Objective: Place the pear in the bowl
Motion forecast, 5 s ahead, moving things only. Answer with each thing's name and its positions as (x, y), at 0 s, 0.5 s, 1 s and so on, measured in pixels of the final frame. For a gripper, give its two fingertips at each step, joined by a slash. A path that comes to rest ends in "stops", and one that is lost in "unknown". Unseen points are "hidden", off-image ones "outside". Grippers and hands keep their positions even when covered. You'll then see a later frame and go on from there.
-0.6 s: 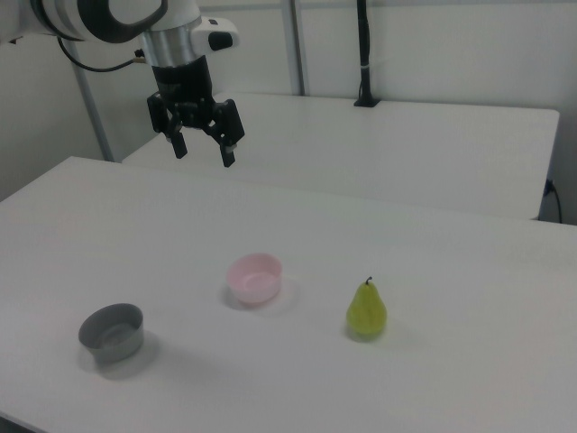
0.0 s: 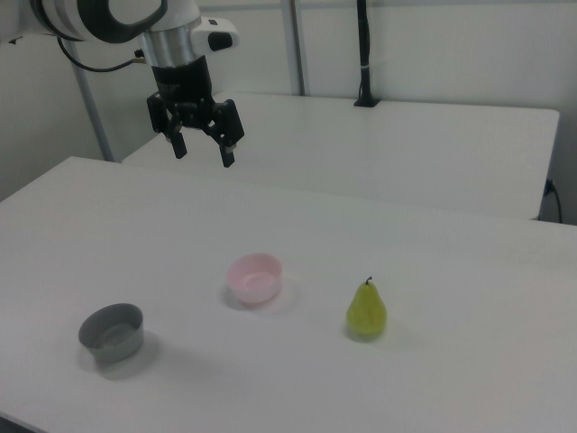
green pear: (366, 312) (366, 312) (366, 312) (366, 312) (366, 312) (366, 312) (366, 312) (366, 312) (363, 309) (341, 279) (314, 248)
gripper: (228, 165)/(185, 157) (229, 165)/(185, 157) (241, 165)/(191, 163) (286, 187)/(231, 191) (347, 224)/(291, 225) (371, 254)/(319, 250) (385, 291)/(337, 286) (389, 307)/(342, 301) (384, 314)/(352, 309) (374, 298)/(342, 294) (335, 252)/(301, 249)

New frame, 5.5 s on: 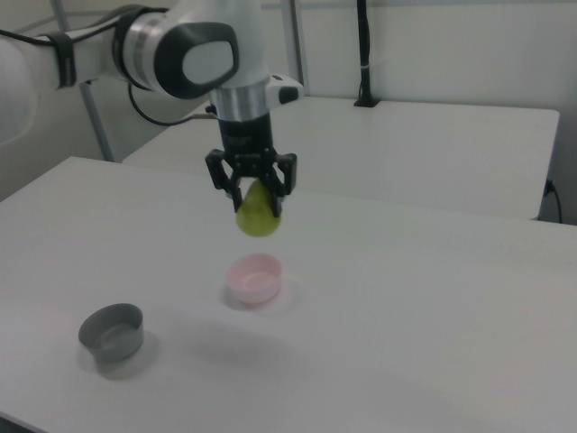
green pear: (258, 209) (247, 213) (236, 216) (243, 240) (250, 257) (252, 265) (254, 273) stops
gripper: (279, 215)/(245, 212) (230, 192)/(197, 188) (238, 207)/(208, 204) (261, 243)/(233, 241) (265, 268)/(238, 266) (267, 275)/(240, 274) (272, 271)/(235, 269) (264, 244)/(225, 241) (238, 219)/(194, 211) (210, 200)/(164, 189) (225, 189)/(182, 181)

